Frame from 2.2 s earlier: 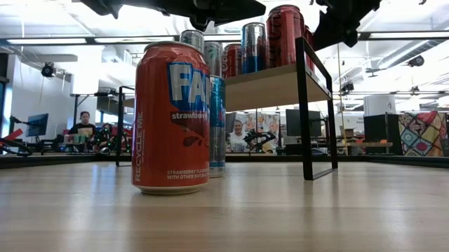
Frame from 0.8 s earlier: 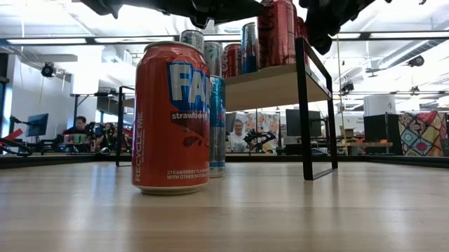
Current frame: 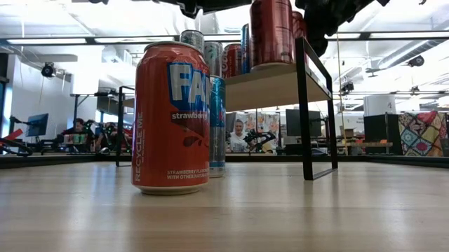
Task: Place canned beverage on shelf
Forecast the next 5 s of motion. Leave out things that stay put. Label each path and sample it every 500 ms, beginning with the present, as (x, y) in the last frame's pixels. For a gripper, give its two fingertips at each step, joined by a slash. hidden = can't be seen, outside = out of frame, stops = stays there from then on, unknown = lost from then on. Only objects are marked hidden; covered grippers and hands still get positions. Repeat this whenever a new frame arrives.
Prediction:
blue and silver Red Bull can: (253, 50) (253, 50) (253, 50) (253, 50) (253, 49) (250, 48) (249, 48) (248, 48) (247, 47) stops
robot's left gripper: (251, 0)/(251, 0) outside outside outside (177, 2)/(177, 2) stops
robot's right gripper: (283, 45)/(283, 45) (287, 43)/(287, 43) (285, 48)/(285, 48) (278, 53)/(278, 53) (275, 49)/(275, 49) (269, 53)/(269, 53) (267, 57)/(267, 57) (265, 50)/(265, 50) (261, 42)/(261, 42) (269, 45)/(269, 45) (267, 46)/(267, 46)

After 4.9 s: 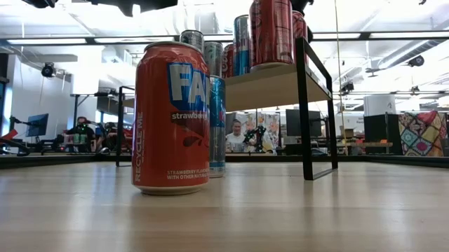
blue and silver Red Bull can: (246, 46) (243, 44) (238, 43) (238, 43) (238, 43) (234, 41) stops
robot's left gripper: (177, 1)/(177, 1) (177, 1)/(177, 1) (177, 1)/(177, 1) (177, 1)/(177, 1) (177, 1)/(177, 1) (177, 1)/(177, 1) (177, 1)/(177, 1) outside (208, 14)/(208, 14) (217, 26)/(217, 26) (213, 24)/(213, 24)
robot's right gripper: (269, 47)/(269, 47) (262, 41)/(262, 41) (258, 42)/(258, 42) (263, 36)/(263, 36) (259, 48)/(259, 48) (255, 47)/(255, 47) (251, 45)/(251, 45) (266, 32)/(266, 32) (283, 10)/(283, 10) (282, 6)/(282, 6) (280, 5)/(280, 5)

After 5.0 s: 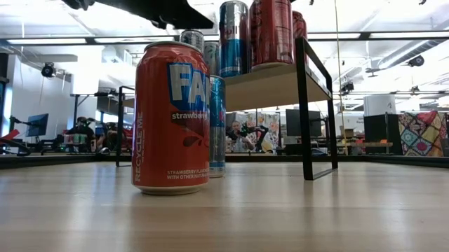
robot's left gripper: (213, 24)/(213, 24) outside outside outside outside outside outside outside stops
robot's right gripper: (280, 5)/(280, 5) outside outside outside outside outside outside (245, 9)/(245, 9) (250, 18)/(250, 18) (254, 22)/(254, 22) (251, 25)/(251, 25)

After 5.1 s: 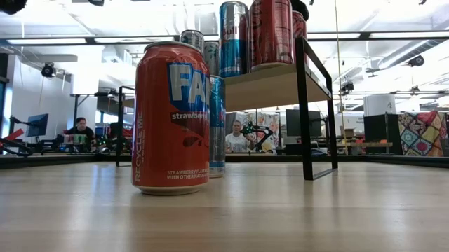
robot's right gripper: (251, 24)/(251, 24) (255, 22)/(255, 22) (256, 22)/(256, 22) (258, 18)/(258, 18) (247, 3)/(247, 3) (235, 12)/(235, 12) (233, 25)/(233, 25) (238, 28)/(238, 28) stops

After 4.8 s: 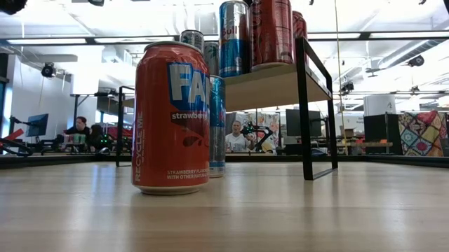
robot's right gripper: (240, 30)/(240, 30) (233, 21)/(233, 21) (234, 32)/(234, 32) (253, 49)/(253, 49) (254, 57)/(254, 57) (248, 56)/(248, 56) (244, 55)/(244, 55) (241, 53)/(241, 53) (239, 52)/(239, 52) stops

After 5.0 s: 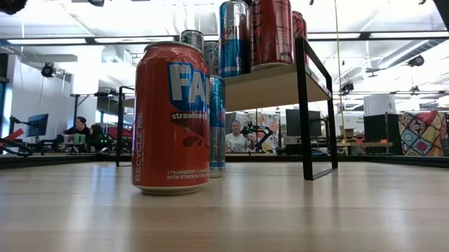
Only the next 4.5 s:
red Coca-Cola can: hidden (226, 60) (223, 59) (223, 59) (223, 59) (223, 59) (222, 58) (217, 55) stops
robot's right gripper: (237, 50)/(237, 50) (234, 46)/(234, 46) (228, 41)/(228, 41) (234, 44)/(234, 44) (236, 45)/(236, 45) (233, 42)/(233, 42) (229, 49)/(229, 49) (222, 43)/(222, 43) (221, 40)/(221, 40) (225, 45)/(225, 45)

